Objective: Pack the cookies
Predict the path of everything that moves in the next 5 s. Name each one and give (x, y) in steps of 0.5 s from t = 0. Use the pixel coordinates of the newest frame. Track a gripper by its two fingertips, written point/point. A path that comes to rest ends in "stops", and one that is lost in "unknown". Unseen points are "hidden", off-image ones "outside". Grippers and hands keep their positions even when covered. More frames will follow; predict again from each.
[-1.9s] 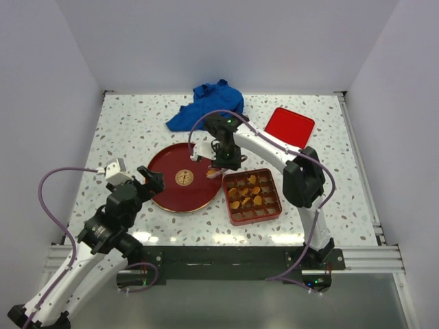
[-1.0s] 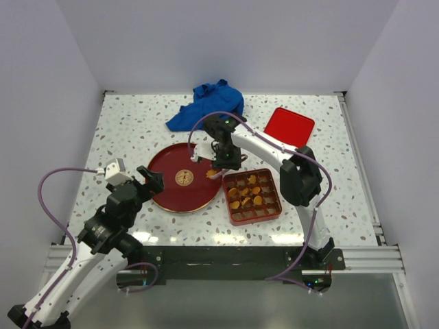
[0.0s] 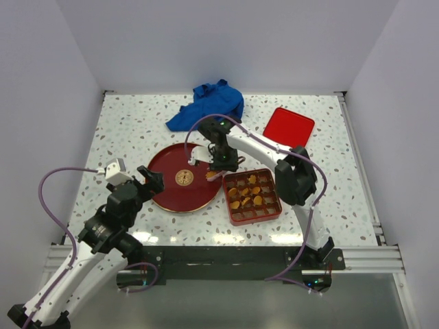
orange cookie: (210, 175) (202, 165) (222, 175) (247, 188) (260, 186) (264, 180) (266, 182) (266, 188) stops
pink-tipped tongs: (225, 168) (221, 160) (242, 174) (266, 191) (278, 192) (283, 187) (283, 188) (286, 186) (299, 167) (315, 170) (319, 173)
robot's left gripper: (139, 183)/(160, 174) (139, 183)/(160, 174) (140, 183)/(161, 173) (145, 181)/(167, 173) (147, 179)/(168, 171) (147, 179)/(168, 171) (147, 179)/(168, 171) (147, 179)/(168, 171) (149, 179)/(170, 171) (157, 176)/(178, 169) (161, 173)/(182, 168)
robot's right gripper: (234, 170)/(233, 163) (228, 165)/(227, 157) (248, 177)/(248, 169) (278, 205)/(279, 197) (287, 198)/(291, 192) (286, 194)/(290, 188) (289, 196)/(293, 191) (288, 197)/(293, 190) (290, 177)/(295, 173) (315, 178)/(323, 178) (310, 171)/(326, 170)

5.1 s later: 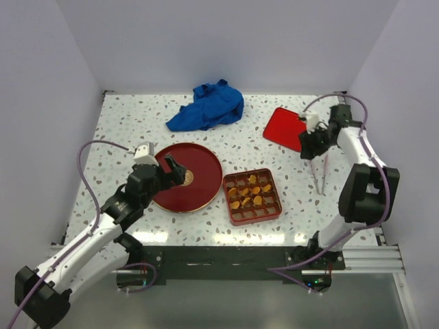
red square lid: (289, 129) (289, 129) (289, 129) (288, 130) (288, 134) (271, 132) (242, 150) (231, 159) (220, 168) (221, 155) (219, 157)
robot's left gripper: (163, 173)/(184, 168) (164, 171)/(185, 166) (165, 171)/(186, 166) (166, 171)/(187, 167) (179, 161)/(199, 167) (198, 140)/(209, 166) (221, 152)/(220, 180) (218, 167)/(216, 178) (215, 173)/(215, 175) (210, 166)/(211, 168) (216, 163)/(217, 164)
robot's right gripper: (301, 157)/(308, 152) (269, 145)/(272, 140) (272, 145)/(275, 140) (274, 144)/(275, 142) (274, 146)/(274, 146) (275, 158)/(275, 158) (247, 180)/(247, 180) (239, 188)/(239, 188) (236, 191)/(235, 188) (246, 159)/(248, 143) (248, 157)/(253, 148)

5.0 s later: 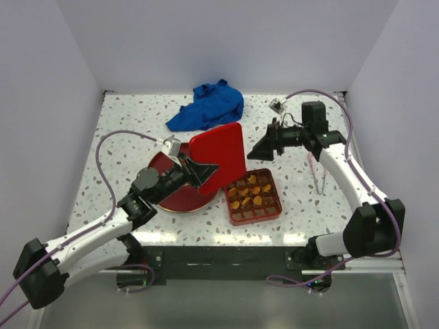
red square lid: (218, 158) (221, 153) (217, 145) (220, 141) (227, 142) (246, 164) (250, 185) (249, 186) (248, 188) stops
robot's left gripper: (216, 163)/(217, 164) (219, 159)/(219, 159) (212, 151)/(212, 151) (215, 147)/(215, 147) (214, 148)/(212, 146) (193, 157)/(202, 153) (191, 181)/(200, 177) (191, 187)/(200, 183) (191, 187)/(200, 183) (203, 191)/(206, 191) (215, 198)/(218, 198)
robot's right gripper: (247, 156)/(252, 149) (238, 152)/(241, 152) (235, 148)/(235, 151) (235, 145)/(235, 147) (240, 144)/(240, 144) (257, 171)/(257, 172) (257, 187)/(258, 188) (255, 186)/(255, 187) (252, 190)/(253, 191) (254, 192)/(255, 193) (256, 191)/(257, 192)

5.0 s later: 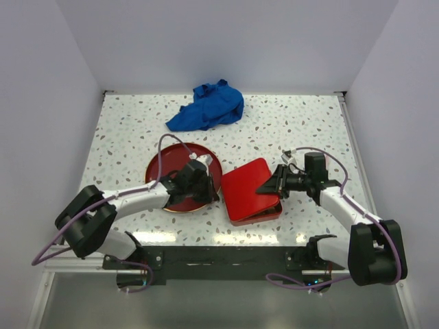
red square lid: (250, 189) (252, 189) (254, 189) (255, 192) (256, 193) (257, 193) (259, 193) (260, 193) (261, 193) (262, 192) (263, 190)
red compartmented cookie tin: (252, 197) (253, 197) (254, 196) (256, 196) (256, 196) (257, 196) (259, 196) (260, 196) (261, 196) (262, 194) (263, 193)
robot's left gripper: (216, 198)/(218, 198) (223, 197)/(226, 197) (224, 196)/(227, 196) (224, 196)/(227, 196) (226, 194)/(228, 195) (226, 194)/(229, 194) (229, 190)/(231, 190) (229, 190)/(232, 190) stops
robot's right gripper: (256, 191)/(257, 192) (257, 189)/(259, 192) (260, 187)/(267, 192) (268, 188)/(280, 193) (273, 186)/(286, 190) (273, 181)/(278, 181) (257, 182)/(258, 181) (250, 198)/(249, 196) (250, 225)/(250, 225) (246, 222)/(246, 221) (247, 219)/(247, 218)

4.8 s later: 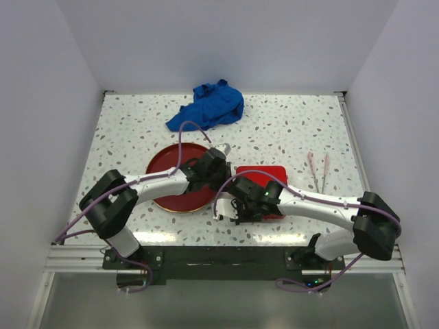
robot's left gripper: (232, 188)/(235, 188) (231, 190)/(234, 190) (232, 189)/(235, 189) (234, 184)/(237, 184) (234, 183)/(238, 183) (230, 176)/(236, 176) (250, 164)/(250, 164) (251, 168)/(251, 168) stops
robot's right gripper: (247, 218)/(246, 216) (249, 205)/(249, 203) (269, 178)/(270, 178) (263, 179)/(263, 179) (274, 176)/(274, 176) (274, 176)/(274, 176) (273, 176)/(273, 176) (272, 175)/(273, 175) (285, 178)/(285, 177) (294, 205)/(294, 204) (286, 199)/(286, 199)

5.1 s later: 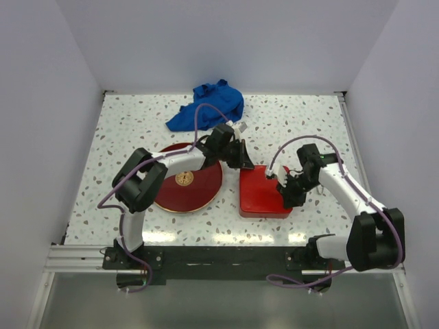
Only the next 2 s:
robot's left gripper: (252, 167)/(252, 167) (252, 167)/(252, 167) (252, 167)/(252, 167) (251, 165)/(251, 165) (201, 121)/(223, 124)
robot's right gripper: (284, 206)/(284, 206) (282, 186)/(282, 186) (284, 166)/(284, 166) (285, 163)/(286, 162) (302, 126)/(328, 119)

